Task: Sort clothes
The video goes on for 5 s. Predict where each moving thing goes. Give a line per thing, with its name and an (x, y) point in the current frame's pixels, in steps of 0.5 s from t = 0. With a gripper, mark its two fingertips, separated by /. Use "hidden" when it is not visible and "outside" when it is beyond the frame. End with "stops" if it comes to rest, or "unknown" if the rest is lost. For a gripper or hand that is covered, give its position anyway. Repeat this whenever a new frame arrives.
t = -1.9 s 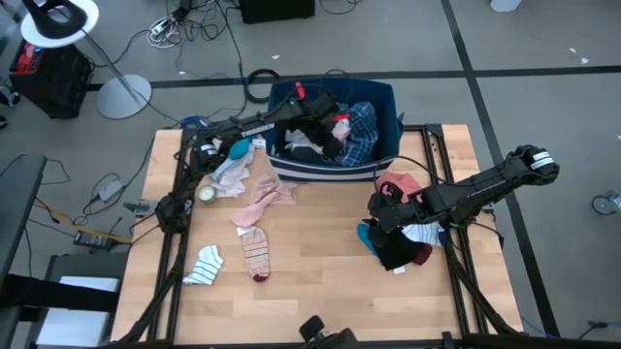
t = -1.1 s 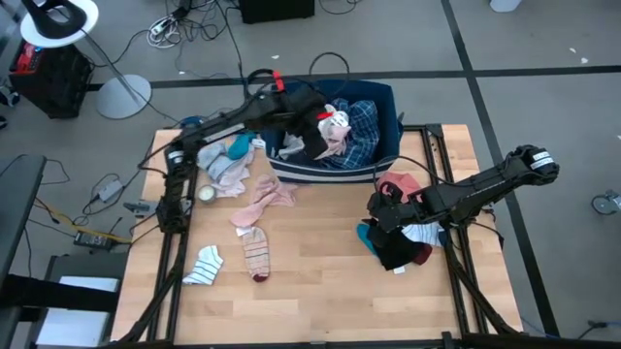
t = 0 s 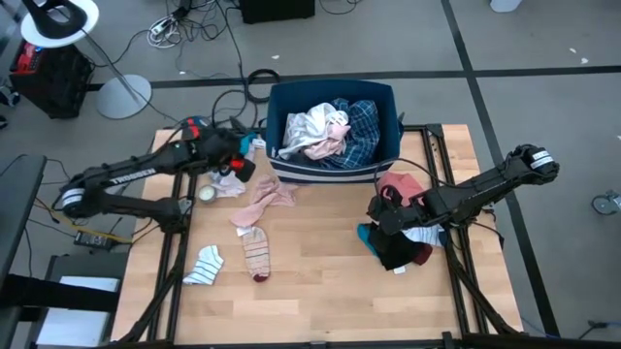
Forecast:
teal sock: (240, 146) (240, 146) (243, 147) (244, 151) (244, 135) (271, 112) (304, 122) (307, 134) (302, 145) (299, 149) (298, 150)
robot's left gripper: (237, 150)/(243, 154) (241, 149)/(247, 152) (240, 156)/(242, 158) (240, 167)/(240, 167) (239, 137)/(239, 137) (267, 107)/(267, 107) (306, 117)/(306, 117) (300, 121)/(303, 125) (262, 128)/(266, 133) (251, 123)/(255, 126) (228, 153)/(232, 155)

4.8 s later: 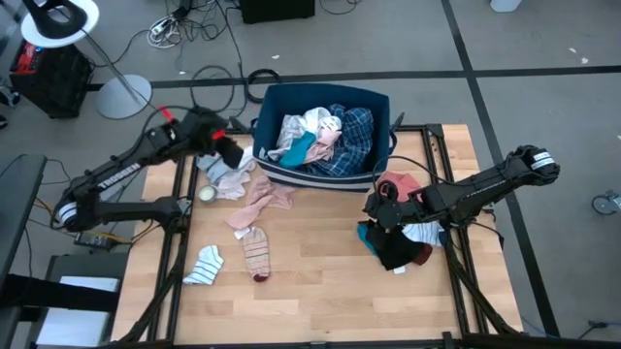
light gray underwear: (216, 163) (216, 163) (216, 163) (216, 163) (217, 164) (218, 166) (224, 166) (230, 147) (244, 111) (310, 111) (298, 139)
robot's left gripper: (232, 139)/(236, 142) (229, 165)/(232, 168) (229, 173)/(229, 174) (233, 173)/(234, 173) (231, 170)/(237, 175) (223, 164)/(227, 168) (224, 152)/(224, 152) (230, 121)/(230, 121) (244, 69)/(244, 69) (287, 71)/(288, 71) (297, 81)/(303, 88)

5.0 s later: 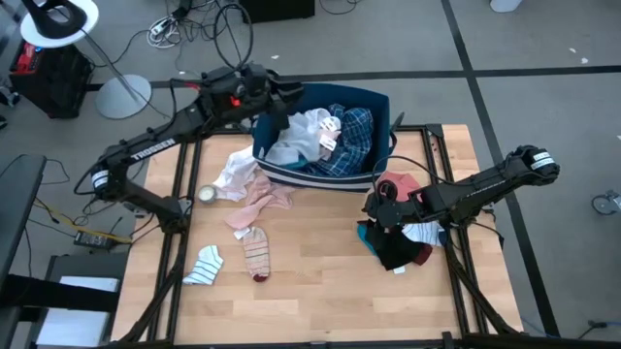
coral pink underwear: (399, 189) (399, 189) (398, 189) (397, 189) (397, 187) (396, 178) (378, 147) (358, 126) (345, 130) (343, 138) (343, 138)
robot's left gripper: (297, 81)/(303, 88) (252, 112)/(259, 120) (238, 163)/(243, 171) (247, 186)/(251, 193) (250, 193)/(254, 200) (242, 191)/(247, 197) (240, 184)/(246, 188) (241, 184)/(247, 189) (238, 185)/(244, 191) (231, 176)/(239, 180) (231, 176)/(238, 180)
robot's right gripper: (358, 223)/(362, 212) (381, 219)/(387, 208) (403, 211)/(413, 203) (399, 205)/(409, 198) (396, 200)/(398, 199) (407, 178)/(407, 177) (383, 125)/(383, 125) (357, 90)/(358, 89) (337, 113)/(342, 107) (377, 131)/(384, 122) (394, 152)/(402, 140)

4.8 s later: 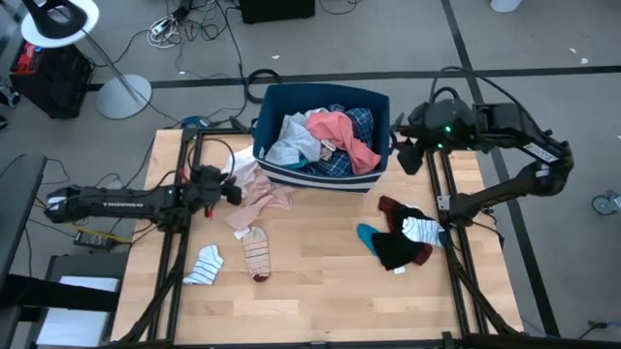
pale pinkish-white underwear: (238, 172) (239, 162) (240, 152) (245, 143) (265, 134) (286, 126) (300, 122) (296, 124) (289, 128) stops
robot's left gripper: (229, 174)/(237, 177) (236, 182)/(237, 182) (246, 158)/(247, 158) (245, 99)/(246, 99) (293, 68)/(293, 68) (279, 103)/(279, 103) (302, 138)/(304, 139) (304, 131)/(309, 136) (272, 134)/(277, 141) (252, 172)/(256, 179) (253, 190)/(256, 196)
robot's right gripper: (391, 146)/(399, 135) (395, 168)/(403, 157) (400, 188)/(410, 181) (381, 206)/(389, 200) (379, 204)/(387, 197) (379, 203)/(387, 196) (378, 204)/(386, 197) (378, 205)/(386, 198) (385, 211)/(392, 205) (411, 222)/(419, 217) (413, 234)/(422, 229)

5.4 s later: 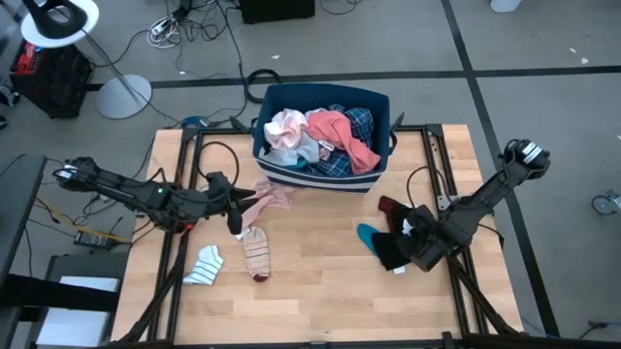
light blue striped sock: (423, 232) (423, 232) (423, 232) (423, 232) (423, 232) (423, 232) (423, 234) (421, 229) (392, 188) (356, 139) (348, 129)
robot's right gripper: (413, 233)/(416, 232) (414, 236)/(415, 235) (420, 226)/(421, 226) (421, 225)/(425, 223) (415, 235)/(418, 232) (415, 239)/(418, 230) (404, 240)/(407, 228) (412, 227)/(412, 226) (398, 193)/(398, 192) (355, 131)/(355, 131) (343, 132)/(345, 129)

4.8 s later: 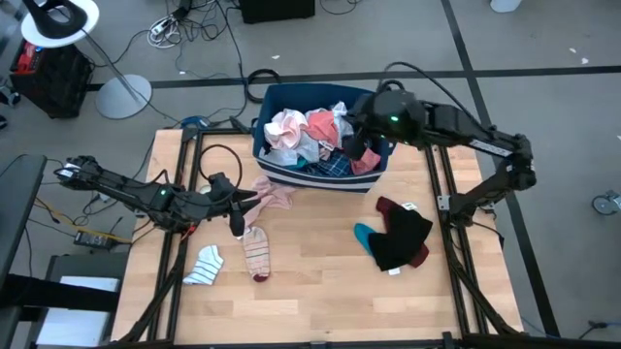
light blue striped sock: (342, 123) (358, 138) (368, 146) stops
white striped sock: (205, 267) (205, 267) (205, 267) (205, 267) (205, 267) (205, 267) (205, 268) (220, 244) (254, 179) (284, 112) (305, 134)
robot's left gripper: (257, 193)/(261, 200) (255, 195)/(258, 202) (255, 211)/(257, 216) (241, 233)/(244, 236) (234, 249)/(237, 252) (218, 253)/(224, 259) (214, 261)/(217, 263) (232, 247)/(233, 247) (262, 154)/(262, 154) (289, 103)/(290, 104) (284, 114)/(289, 120)
robot's right gripper: (343, 116)/(343, 115) (348, 140)/(353, 132) (372, 149)/(378, 137) (371, 188)/(375, 176) (368, 212)/(371, 200) (369, 219)/(372, 207) stops

